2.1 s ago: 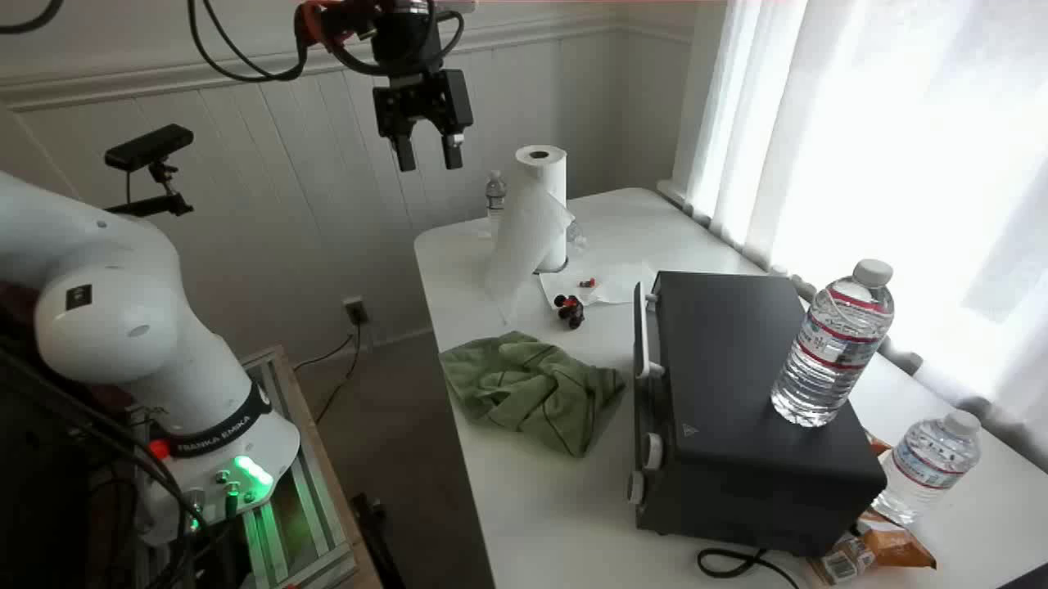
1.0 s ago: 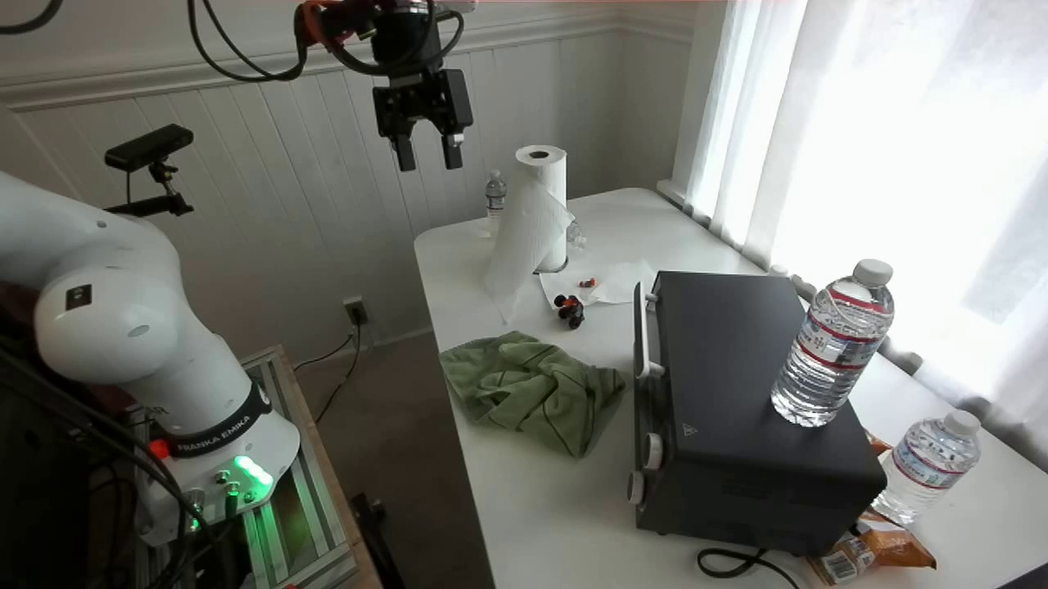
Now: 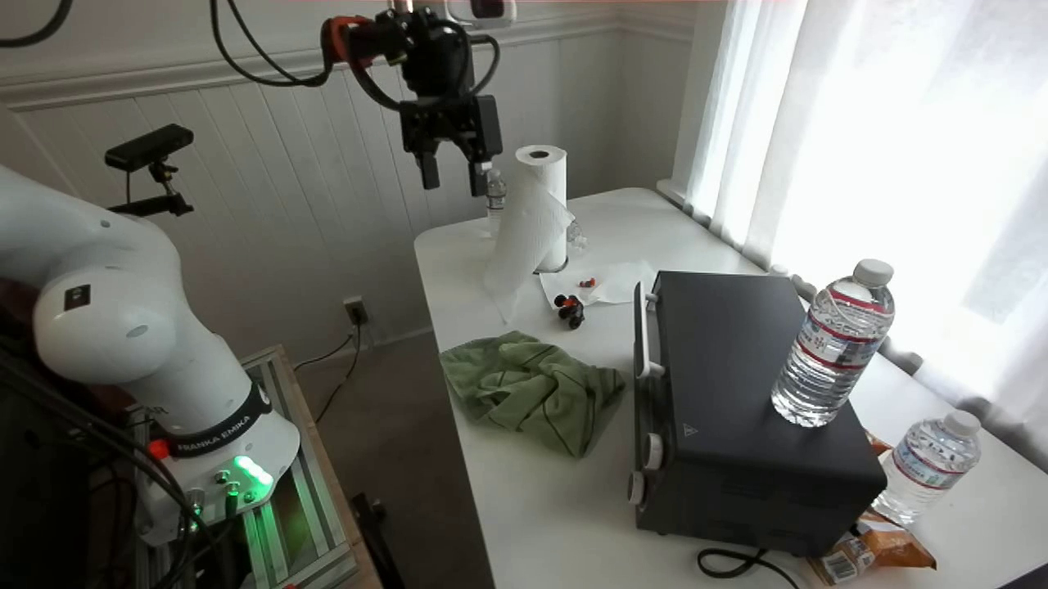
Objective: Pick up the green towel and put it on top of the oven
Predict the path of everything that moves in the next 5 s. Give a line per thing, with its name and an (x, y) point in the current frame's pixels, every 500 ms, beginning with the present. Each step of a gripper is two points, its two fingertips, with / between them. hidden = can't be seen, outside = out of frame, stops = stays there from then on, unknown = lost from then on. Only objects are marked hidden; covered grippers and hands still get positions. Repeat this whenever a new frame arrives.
gripper: (480, 195)/(436, 189) (529, 287)/(481, 259) (532, 291)/(490, 259) (529, 295)/(489, 263) (498, 333)/(481, 297) (518, 348)/(517, 312) (524, 351)/(525, 316) (530, 363)/(533, 329) (552, 380)/(559, 347) (565, 381)/(571, 360) (569, 374)/(570, 371)

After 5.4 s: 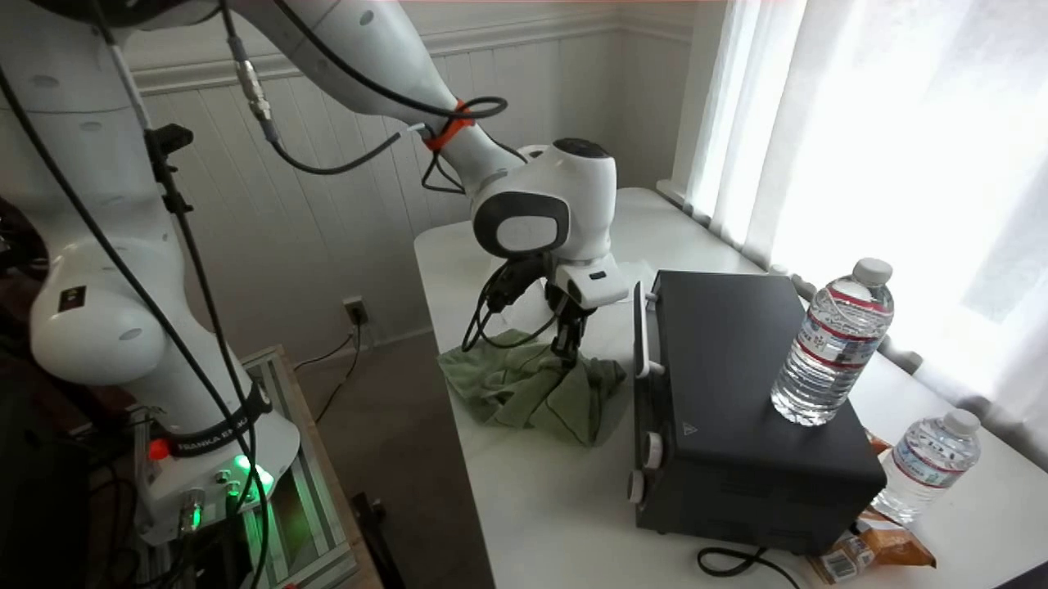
green towel: (534, 386) (534, 372) (534, 363) (561, 331) (588, 298) (627, 246) (666, 195) (699, 147) (716, 133) (749, 173) (749, 223)
gripper: (569, 368)/(570, 366) (555, 330)/(556, 327) (540, 312)/(541, 310) (567, 267)/(568, 265) (606, 124)/(606, 121) (606, 139)/(607, 136) outside outside outside outside (791, 70)/(792, 66)

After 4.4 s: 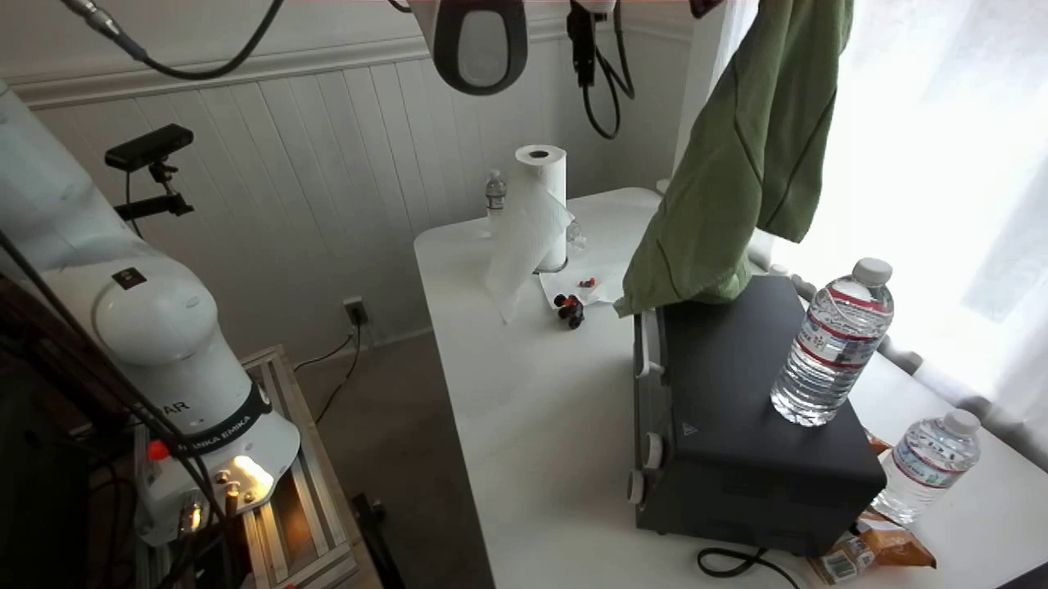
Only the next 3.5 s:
green towel: (748, 164) (750, 213) (747, 265) (739, 276) (732, 286) stops
gripper: outside (797, 48)/(798, 43) (773, 149)/(774, 146) (748, 251)/(749, 248) (714, 310)/(716, 308) (711, 327)/(719, 318) (699, 252)/(714, 213) (647, 216)/(643, 168)

